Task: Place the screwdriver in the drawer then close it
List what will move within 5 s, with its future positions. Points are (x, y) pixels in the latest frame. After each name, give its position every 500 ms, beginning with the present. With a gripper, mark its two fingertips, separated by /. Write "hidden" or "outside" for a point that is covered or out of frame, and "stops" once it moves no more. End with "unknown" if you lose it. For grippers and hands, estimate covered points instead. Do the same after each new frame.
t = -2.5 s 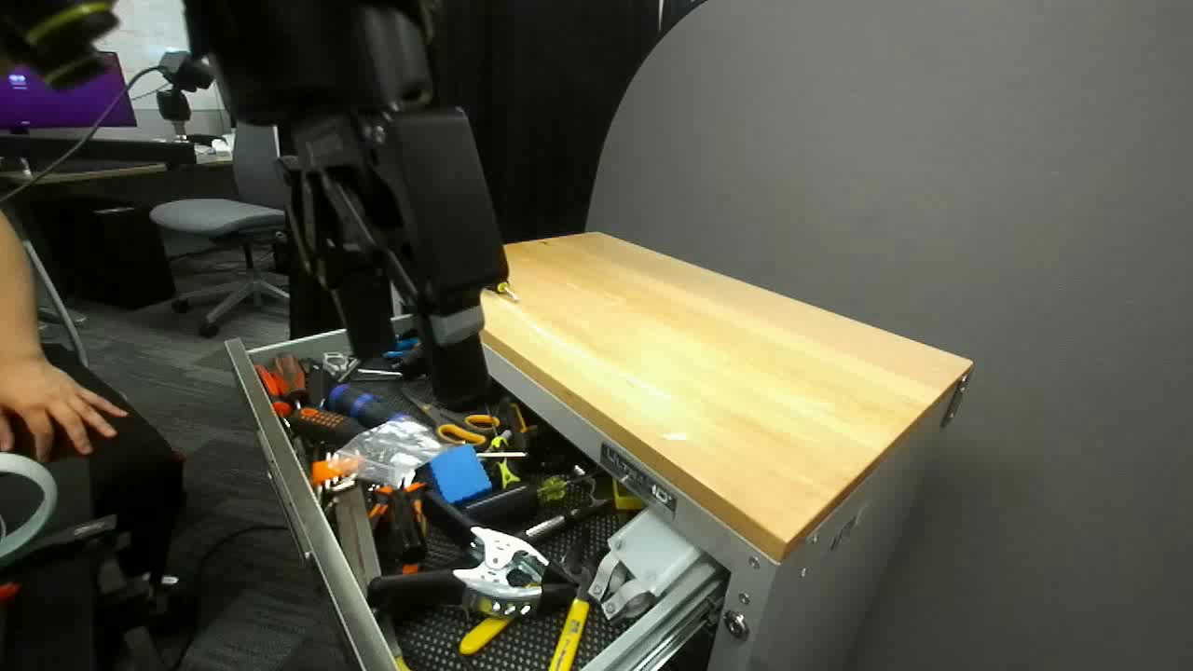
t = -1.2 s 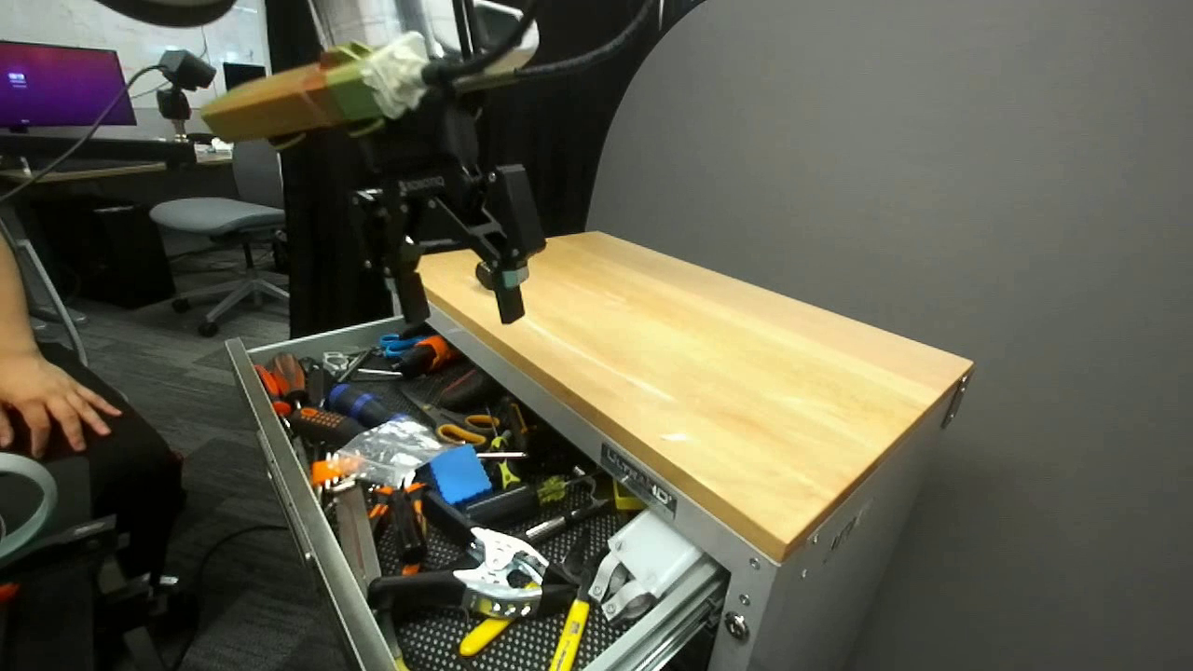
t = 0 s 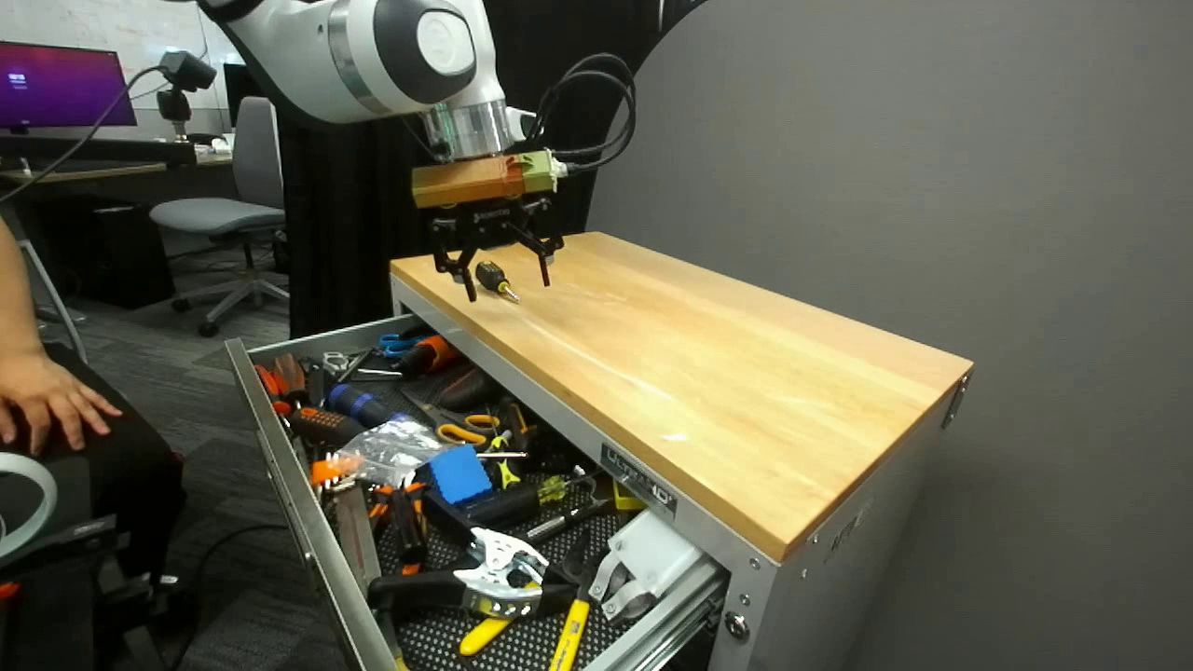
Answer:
stubby black and yellow screwdriver: (494, 280) (494, 279) (492, 278) (495, 280) (497, 283) (496, 288) (477, 304) (440, 395) (423, 438) stops
gripper: (545, 285)/(478, 300) (517, 277)/(456, 293) (502, 269)/(449, 287) (509, 272)/(484, 282) (515, 288)/(494, 297) (521, 296)/(498, 304) (499, 319)/(468, 325) (447, 410)/(413, 414) (446, 416)/(364, 425) (403, 464)/(298, 462) (326, 542)/(290, 528)

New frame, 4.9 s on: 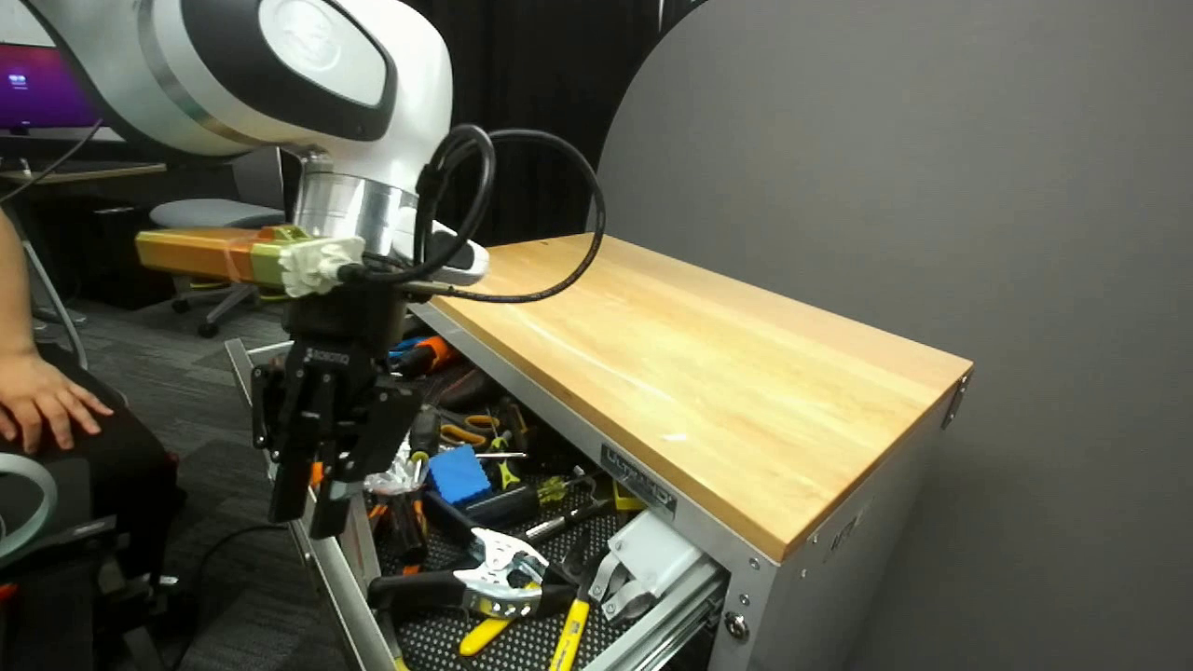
metal tool drawer with black front: (466, 499) (469, 499) (473, 498) (478, 496) (487, 492) (485, 494) (480, 496) (479, 496) (479, 496) (488, 493) (506, 487)
gripper: (333, 533)/(289, 519) (305, 606)/(304, 605) (343, 627)/(342, 626) (380, 609)/(380, 608) (434, 577)/(433, 577) (428, 592)/(427, 591) (387, 610)/(386, 609) outside outside (386, 669)/(386, 669) (432, 638)/(431, 637)

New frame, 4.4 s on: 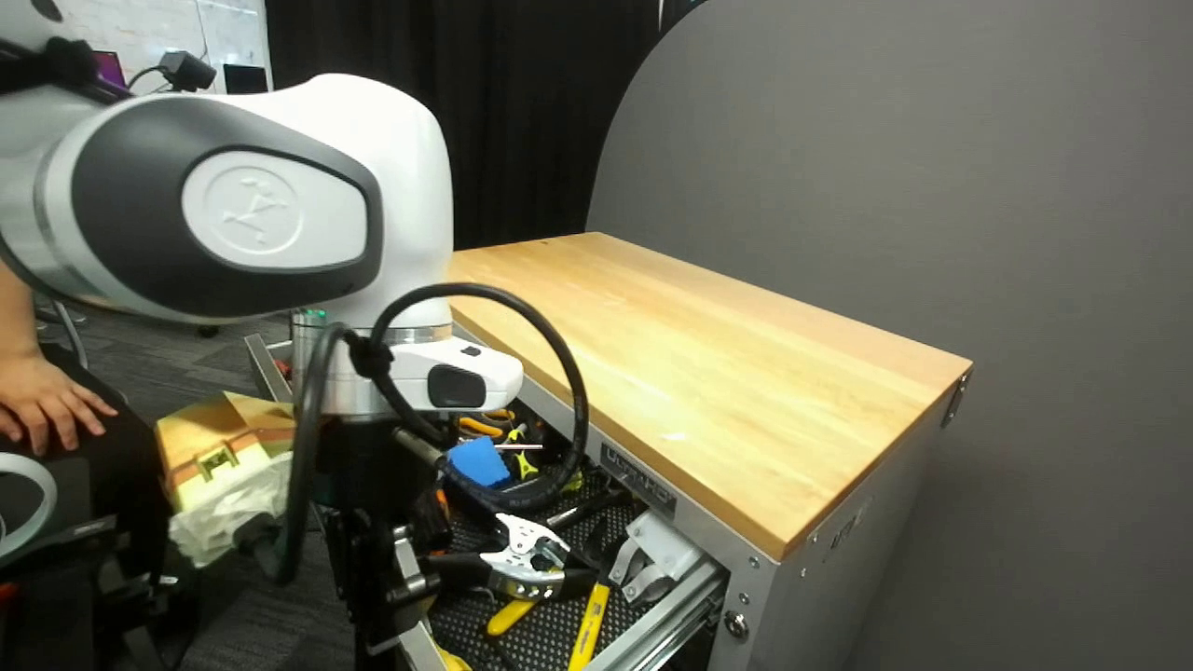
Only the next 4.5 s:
metal tool drawer with black front: (485, 494) (503, 488) (520, 483) (536, 477) (546, 473) (553, 471) stops
gripper: outside (422, 644)/(421, 644) (466, 604)/(466, 603) (500, 569)/(500, 568) (525, 537)/(525, 537) (549, 510)/(548, 510) (567, 483)/(566, 482) (571, 469)/(570, 469) (534, 429)/(534, 429) (460, 349)/(436, 351)

